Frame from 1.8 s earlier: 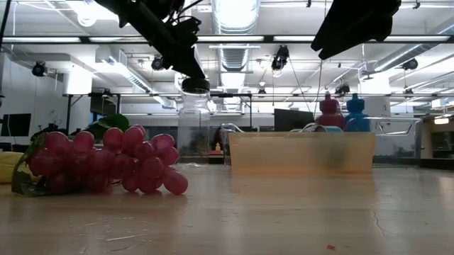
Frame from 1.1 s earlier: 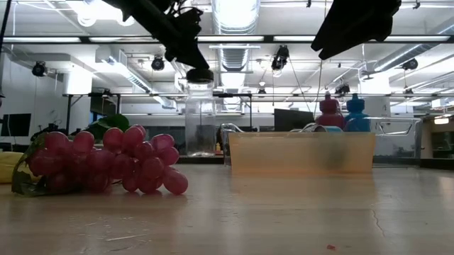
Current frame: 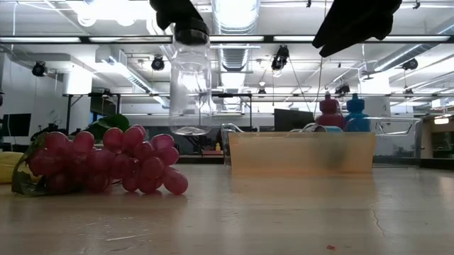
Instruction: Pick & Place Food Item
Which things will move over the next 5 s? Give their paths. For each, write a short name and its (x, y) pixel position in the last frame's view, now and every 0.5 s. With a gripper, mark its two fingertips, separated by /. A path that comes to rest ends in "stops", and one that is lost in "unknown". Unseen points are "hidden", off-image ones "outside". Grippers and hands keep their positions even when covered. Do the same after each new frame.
clear water bottle with black cap: (191, 79) (190, 57) (236, 40) (281, 74) (285, 80) (289, 87) (291, 88) (293, 88) stops
robot's left gripper: (200, 26)/(201, 23) outside outside outside outside outside outside outside outside outside outside
robot's right gripper: (315, 46)/(321, 55) (327, 25)/(331, 38) (338, 11)/(339, 27) (348, 2)/(346, 20) outside/(350, 16) outside/(350, 16) outside/(350, 16) outside/(350, 16) outside/(350, 16) outside/(349, 15) outside

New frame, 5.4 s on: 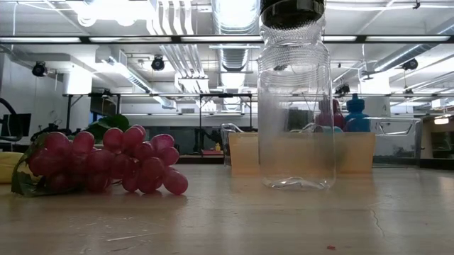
robot's right gripper: outside outside outside outside outside outside outside outside/(269, 3) outside outside outside

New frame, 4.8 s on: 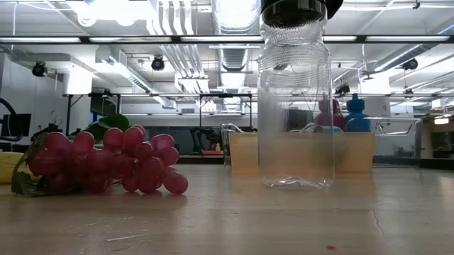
clear water bottle with black cap: (295, 88) (295, 88) (292, 60) (292, 30) (310, 20) (320, 7) (332, 13) (343, 19) (345, 19) (354, 30) (365, 40)

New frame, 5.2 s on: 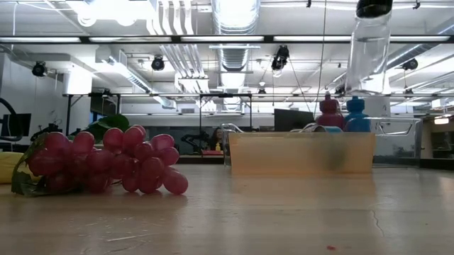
clear water bottle with black cap: (370, 45) (375, 69) (382, 88) (384, 104) (385, 117) (385, 120) stops
robot's left gripper: outside outside outside outside outside outside outside outside outside outside (142, 20)/(138, 18)
robot's right gripper: outside/(367, 1) (369, 24)/(374, 25) (373, 41)/(378, 41) (373, 57)/(378, 57) (373, 75)/(379, 74) (373, 75)/(380, 75) (369, 74)/(383, 73) (358, 58)/(373, 57) (349, 42)/(356, 43) (330, 17)/(331, 17) outside

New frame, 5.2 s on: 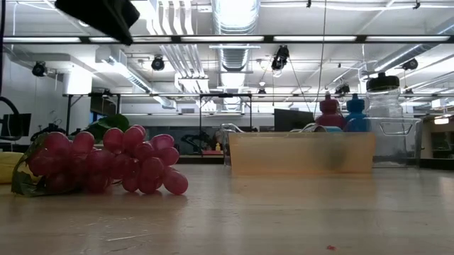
blue and red food can: hidden hidden hidden hidden hidden hidden hidden hidden (162, 163) (175, 163) (220, 164)
robot's left gripper: (131, 47)/(128, 45) (115, 112)/(113, 112) (113, 144)/(112, 145) (122, 152)/(120, 153) (123, 152)/(122, 153) (158, 141)/(157, 141) (123, 136)/(122, 137) (110, 154)/(108, 155) (128, 152)/(127, 153) (141, 156)/(139, 156) (185, 162)/(183, 163)

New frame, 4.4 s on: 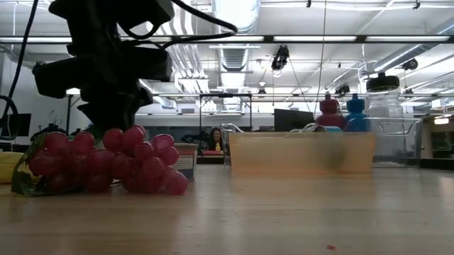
blue and red food can: (166, 163) (211, 163) (236, 164) (241, 164) (251, 164) stops
robot's left gripper: (130, 155)/(129, 156) (175, 162)/(174, 163) (180, 157)/(178, 158) (206, 146)/(206, 147) (216, 140)/(215, 141) (201, 76)/(199, 76) (173, 42)/(171, 41) (150, 16)/(148, 15) (151, 15)/(149, 13) (150, 13)/(148, 12) (152, 9)/(150, 7)
robot's right gripper: outside outside outside outside outside outside (321, 68)/(321, 68) (287, 123)/(287, 123) (281, 127)/(281, 127) (280, 131)/(280, 131) (282, 144)/(282, 144)

